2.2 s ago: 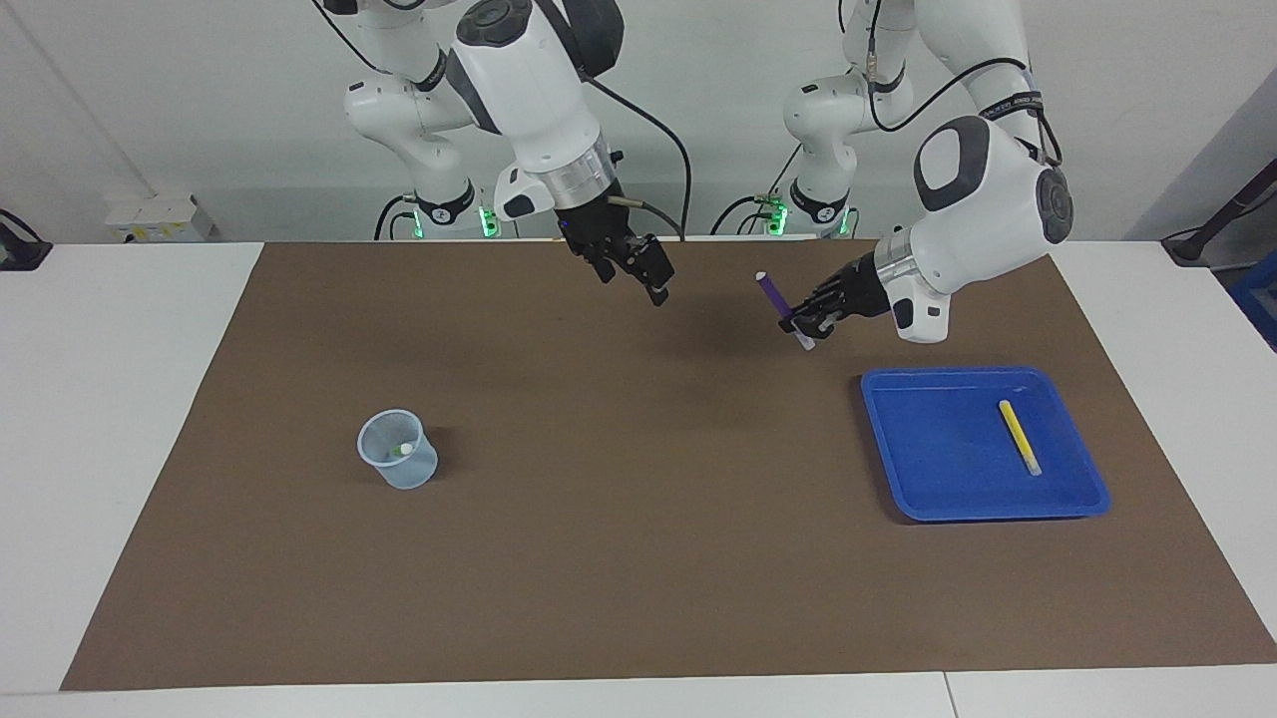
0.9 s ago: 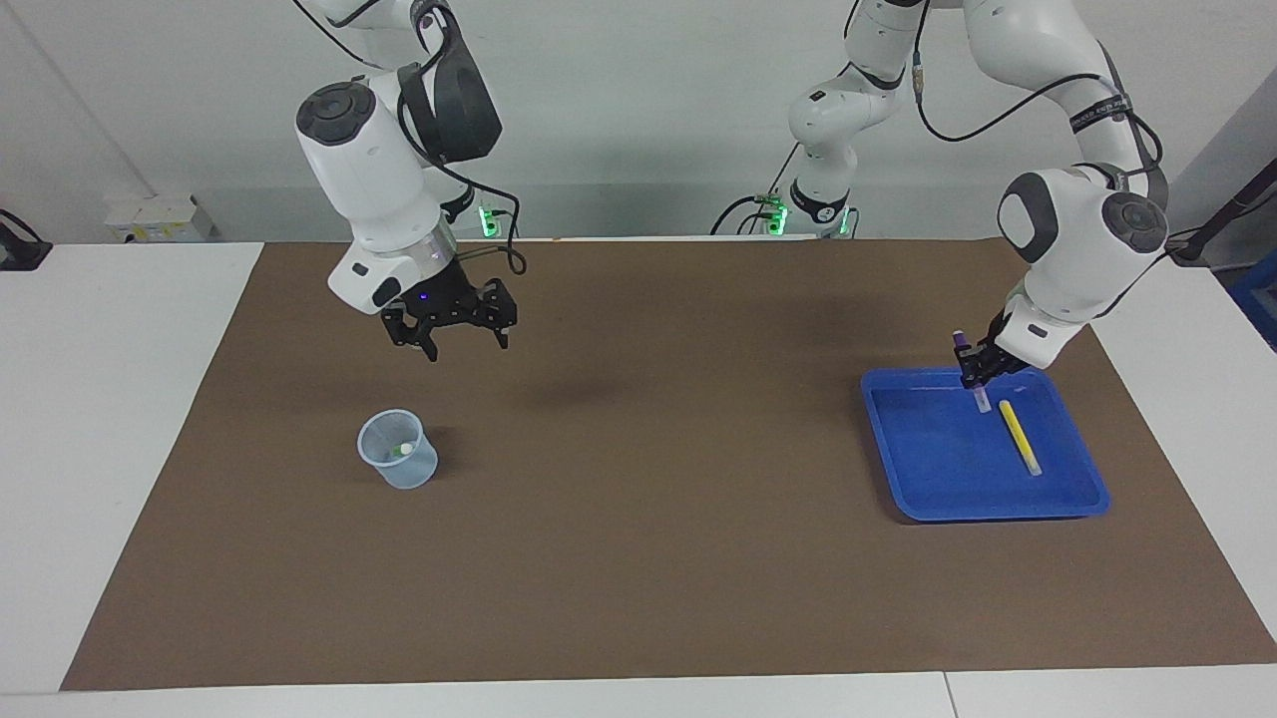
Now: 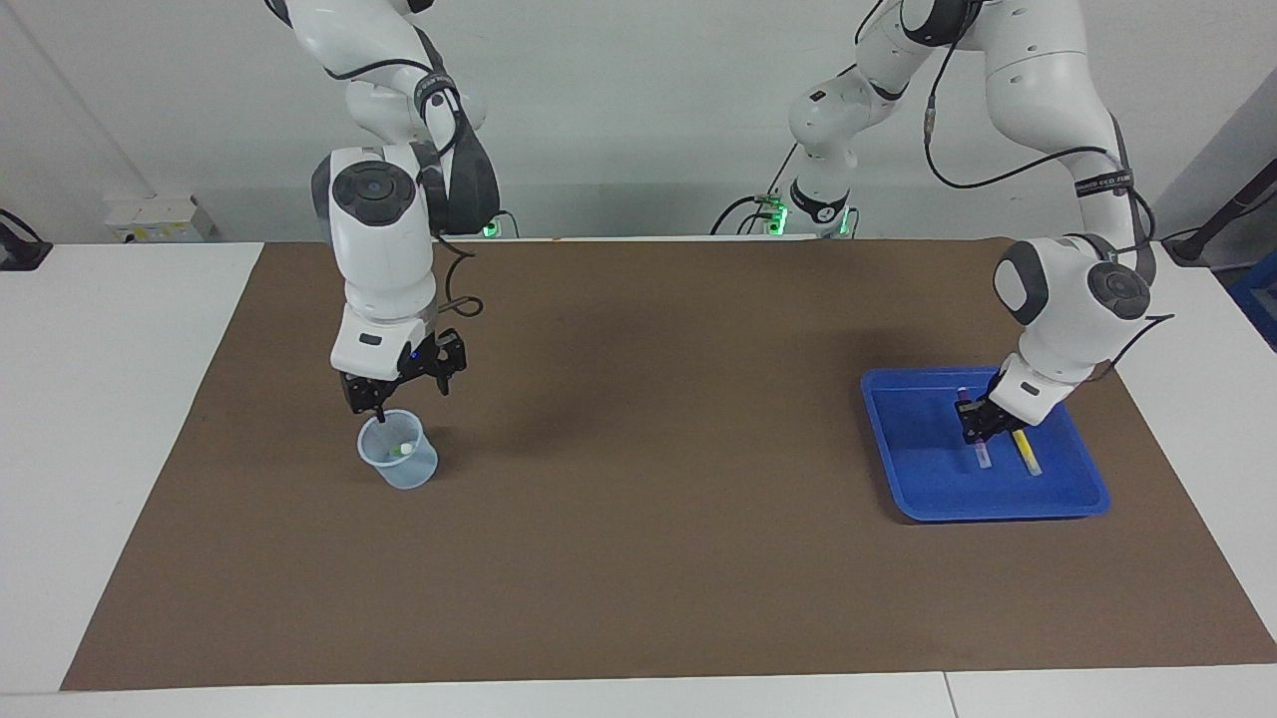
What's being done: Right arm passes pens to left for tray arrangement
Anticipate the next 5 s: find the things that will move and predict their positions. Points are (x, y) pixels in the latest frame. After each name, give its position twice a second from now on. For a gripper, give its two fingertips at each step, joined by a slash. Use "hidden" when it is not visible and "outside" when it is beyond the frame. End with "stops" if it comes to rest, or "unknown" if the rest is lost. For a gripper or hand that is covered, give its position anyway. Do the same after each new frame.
robot's left gripper: (970, 441)/(980, 440) (970, 446)/(980, 446) (968, 451)/(978, 450) (954, 451)/(999, 447) (961, 455)/(1013, 451) (974, 456)/(1027, 452) (982, 452)/(1032, 444) (961, 447)/(1004, 431) (920, 425)/(953, 399) (902, 415)/(934, 389) (915, 411)/(950, 388)
robot's right gripper: (380, 422)/(438, 398) (377, 455)/(424, 434) (389, 460)/(427, 442) (396, 462)/(429, 447) (391, 461)/(422, 446) (387, 461)/(418, 446) (389, 460)/(417, 447) (395, 461)/(419, 449) stops

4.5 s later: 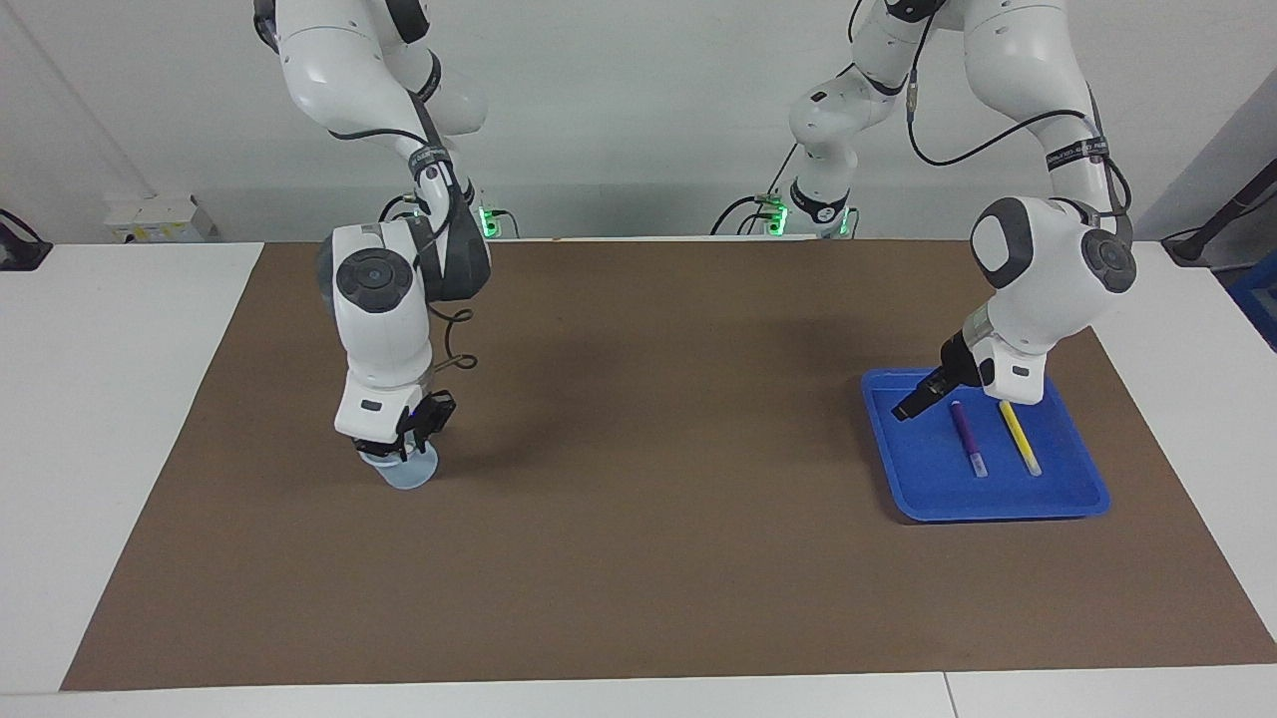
green pen: (405, 459) (405, 459) (405, 459) (405, 459) (405, 459) (405, 459) (404, 457) (400, 447) (387, 427) (408, 398) (467, 387)
robot's left gripper: (902, 416)/(934, 389) (915, 411)/(950, 388) (915, 410)/(950, 387) (903, 405)/(935, 380) (903, 401)/(932, 373) (903, 398)/(932, 370) (901, 399)/(930, 370) (900, 399)/(927, 369) (900, 399)/(926, 368) (888, 395)/(911, 362) (872, 390)/(886, 352)
robot's right gripper: (402, 458)/(419, 450) (401, 458)/(420, 449) (399, 453)/(418, 444) (400, 452)/(419, 443) (400, 452)/(418, 444) (403, 455)/(418, 448) (404, 454)/(416, 449) (394, 449)/(406, 444) (383, 430)/(395, 425) (396, 402)/(409, 397) (475, 388)/(487, 382)

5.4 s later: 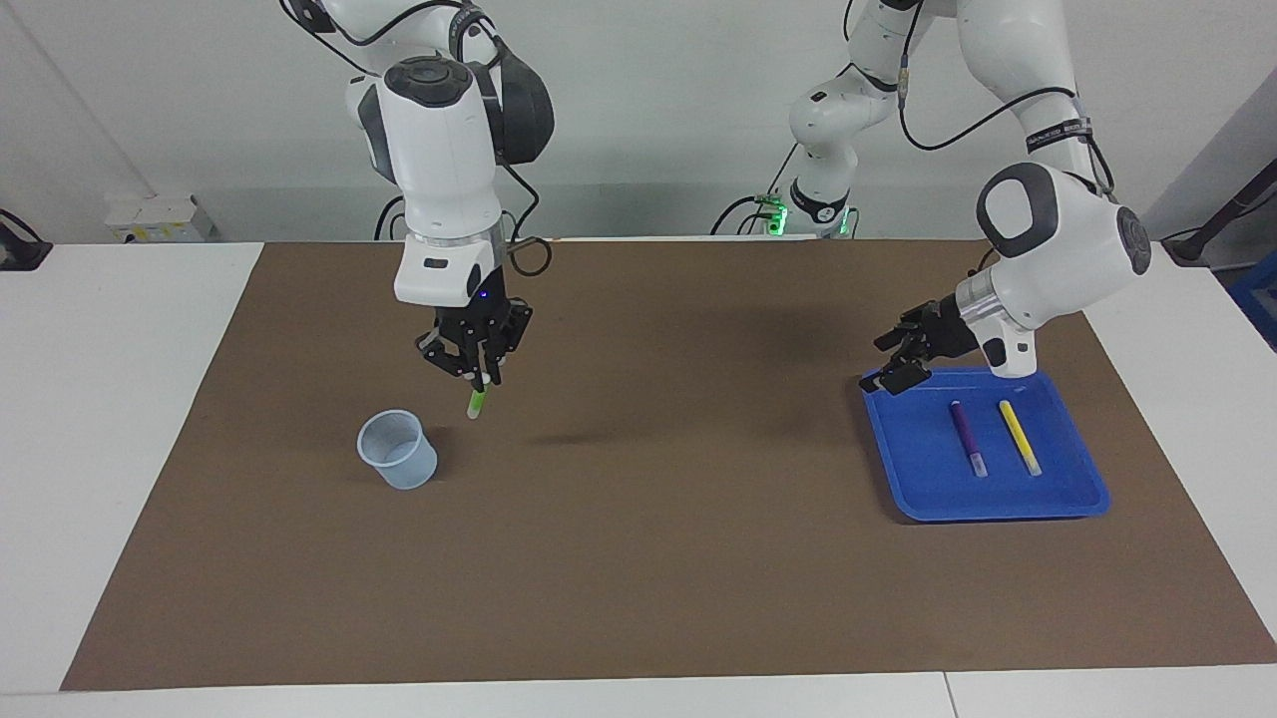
green pen: (479, 389) (608, 402) (687, 402) (721, 393) (735, 385) (736, 385) (736, 385) (736, 385) (738, 382) (748, 377) (759, 373)
robot's left gripper: (853, 382)/(858, 340) (829, 377)/(824, 328) (808, 383)/(794, 329) (806, 388)/(787, 332) (794, 393)/(771, 338) (781, 407)/(754, 354) (762, 409)/(738, 359) (752, 409)/(730, 367) (739, 400)/(733, 387) (736, 394)/(731, 384) (764, 386)/(764, 377)
robot's right gripper: (506, 393)/(519, 387) (611, 396)/(624, 395) (669, 389)/(679, 390) (696, 373)/(704, 376) (703, 369)/(711, 372) (703, 371)/(711, 374) (703, 372)/(711, 375) (703, 372)/(711, 375) (703, 372)/(711, 375) (702, 368)/(717, 375) (681, 355)/(720, 375)

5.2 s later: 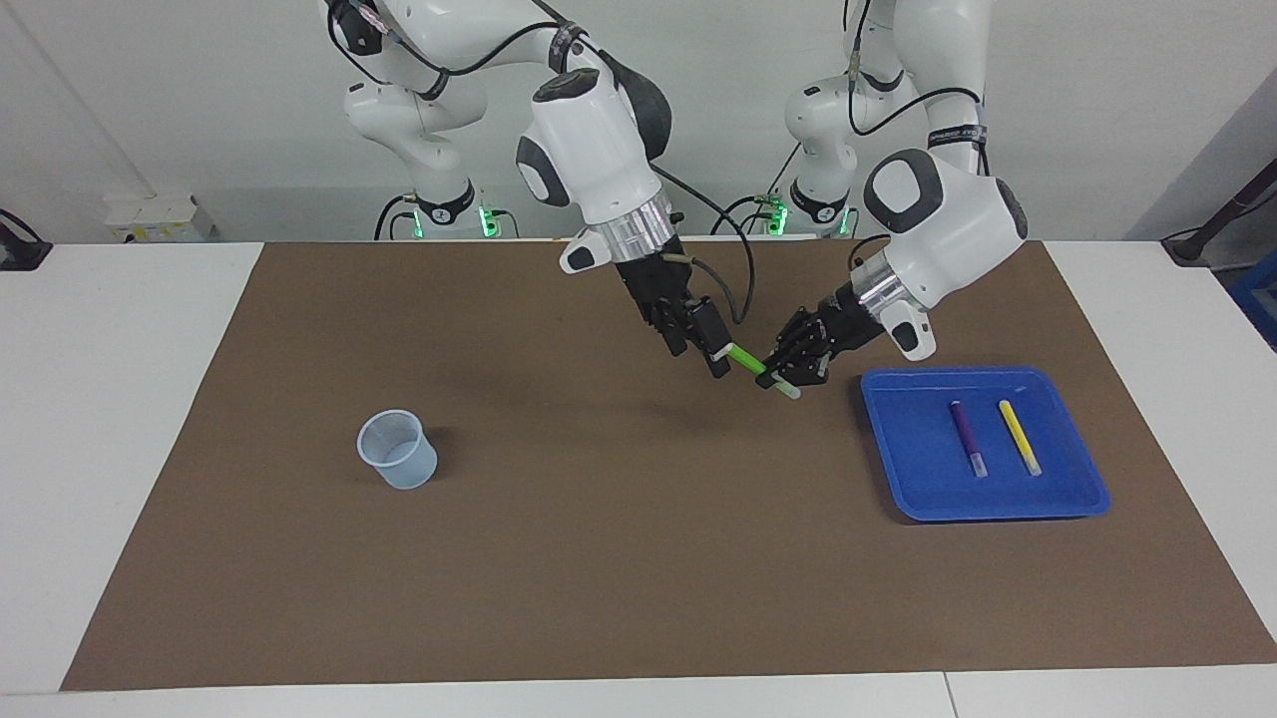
green pen: (762, 371) (828, 369) (896, 375) (928, 410) (925, 430) (920, 435) stops
robot's left gripper: (778, 385)/(780, 377) (820, 378)/(826, 374) (905, 388)/(915, 387) (933, 430)/(944, 430) (916, 439)/(926, 438) (915, 447)/(925, 447) (915, 453)/(926, 453) (908, 452)/(955, 447) (933, 448)/(983, 442) (968, 407)/(1025, 398) (970, 399)/(1028, 390)
robot's right gripper: (673, 354)/(713, 376) (622, 354)/(670, 376) (587, 350)/(640, 369) (558, 347)/(620, 357) (434, 364)/(505, 363) (341, 362)/(416, 358) (310, 330)/(385, 325) (312, 309)/(387, 303) (321, 308)/(396, 301) (309, 308)/(384, 303) (310, 308)/(385, 302)

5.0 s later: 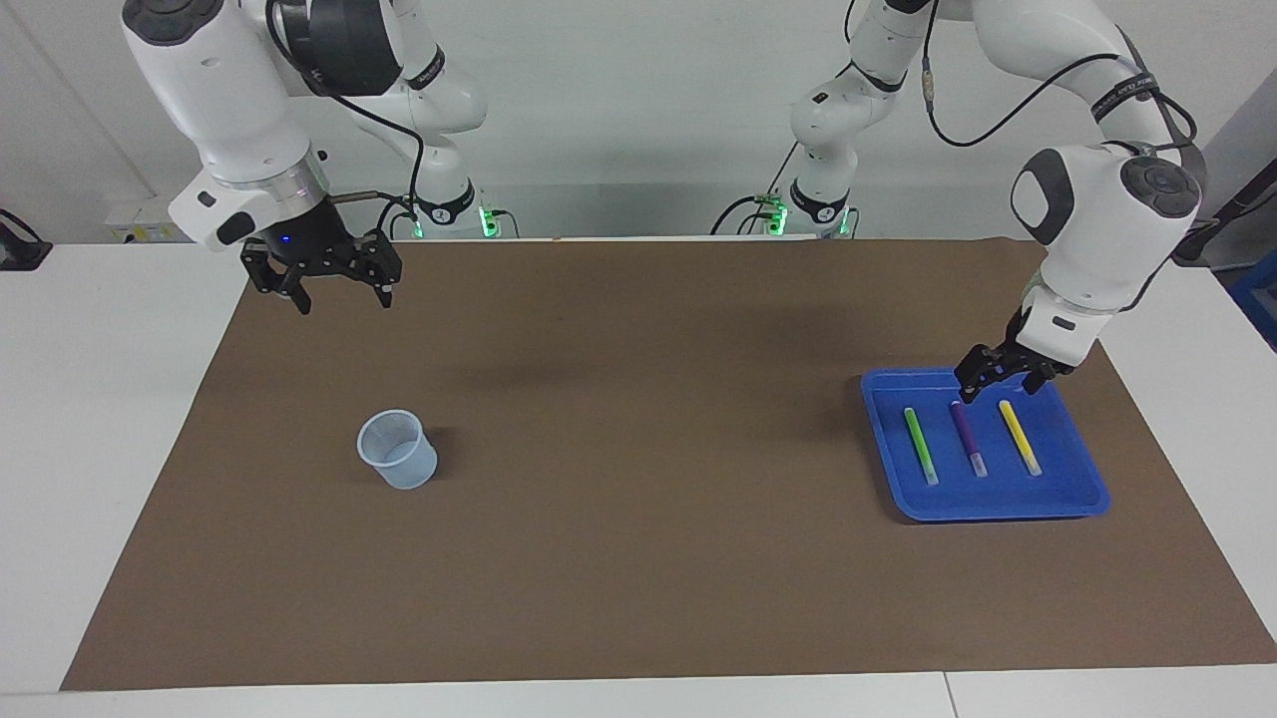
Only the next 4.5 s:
robot's left gripper: (970, 399)/(1028, 390) (970, 399)/(1028, 389) (957, 398)/(1016, 390) (996, 373)/(1060, 361) (1004, 352)/(1070, 336) (1027, 326)/(1082, 312) (1030, 284)/(1087, 271) (1028, 274)/(1084, 261) (1018, 268)/(1074, 256) (1013, 268)/(1069, 256)
robot's right gripper: (310, 308)/(385, 302) (308, 308)/(383, 303) (323, 307)/(398, 300) (325, 303)/(400, 296) (320, 297)/(395, 291) (323, 284)/(397, 278) (320, 277)/(393, 271) (315, 281)/(388, 275) (311, 289)/(384, 284) (297, 286)/(369, 283)

